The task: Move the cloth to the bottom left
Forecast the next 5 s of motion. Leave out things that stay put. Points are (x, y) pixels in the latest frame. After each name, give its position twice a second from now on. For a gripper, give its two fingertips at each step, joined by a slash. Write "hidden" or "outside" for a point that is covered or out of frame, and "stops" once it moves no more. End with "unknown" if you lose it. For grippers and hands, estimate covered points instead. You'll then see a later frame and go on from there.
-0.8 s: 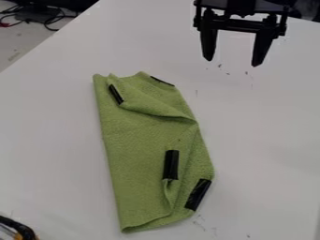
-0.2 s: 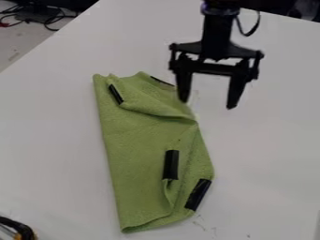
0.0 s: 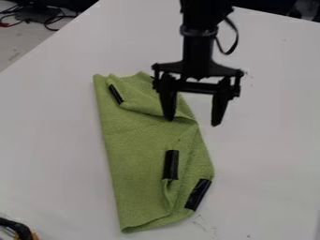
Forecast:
green cloth with black tape: (152, 150) (152, 150) (152, 150) (152, 150) (152, 150) (154, 149) (155, 148) (153, 142) (149, 132) (137, 120) (120, 105)
black robot gripper: (170, 121)/(214, 126) (155, 146)/(199, 151) (149, 163)/(191, 168) (153, 168)/(195, 172) (156, 176)/(197, 180) (167, 175)/(186, 177) (172, 170)/(179, 171) (168, 158)/(175, 159) (158, 141)/(166, 143) (132, 120)/(140, 121) (98, 96)/(105, 97)

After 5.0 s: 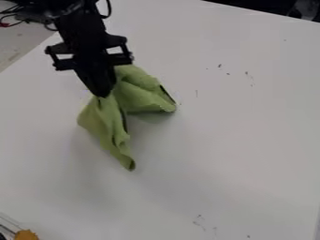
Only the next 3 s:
green cloth with black tape: (120, 105) (105, 100) (95, 109) (90, 114) (89, 117) stops
black robot gripper: (98, 96)/(105, 97) (62, 96)/(69, 97) (42, 111)/(48, 113) (28, 121)/(41, 124) (18, 126)/(45, 133) (47, 105)/(80, 117) (65, 93)/(102, 108)

